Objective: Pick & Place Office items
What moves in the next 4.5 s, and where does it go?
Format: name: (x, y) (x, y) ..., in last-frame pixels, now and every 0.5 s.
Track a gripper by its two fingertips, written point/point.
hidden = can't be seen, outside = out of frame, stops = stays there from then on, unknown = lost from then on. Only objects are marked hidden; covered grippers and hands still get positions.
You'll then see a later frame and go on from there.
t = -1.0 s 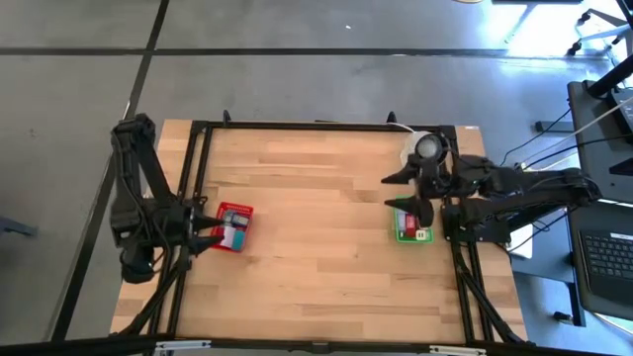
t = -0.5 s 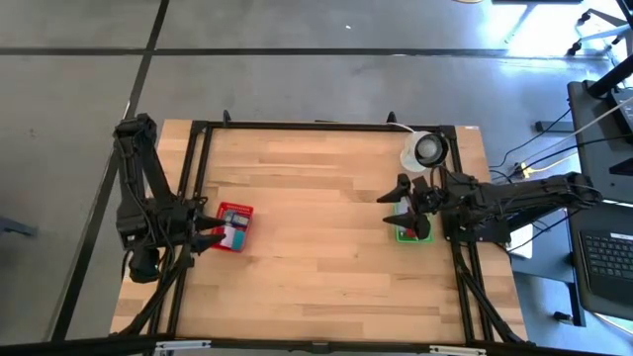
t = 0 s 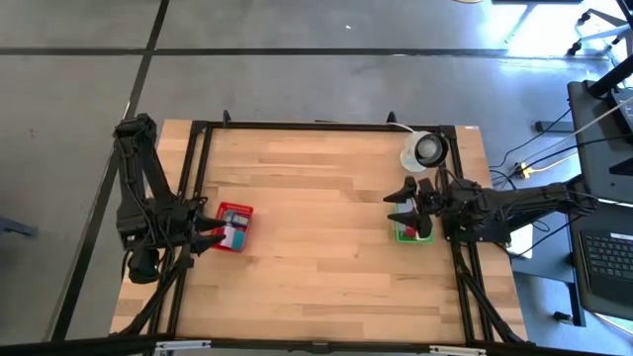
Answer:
robot's left gripper: (227, 224)/(227, 236) (227, 223)/(226, 236) (231, 214)/(232, 225) (249, 213)/(255, 222) (265, 201)/(267, 214) (261, 204)/(260, 214) (258, 198)/(256, 210) stops

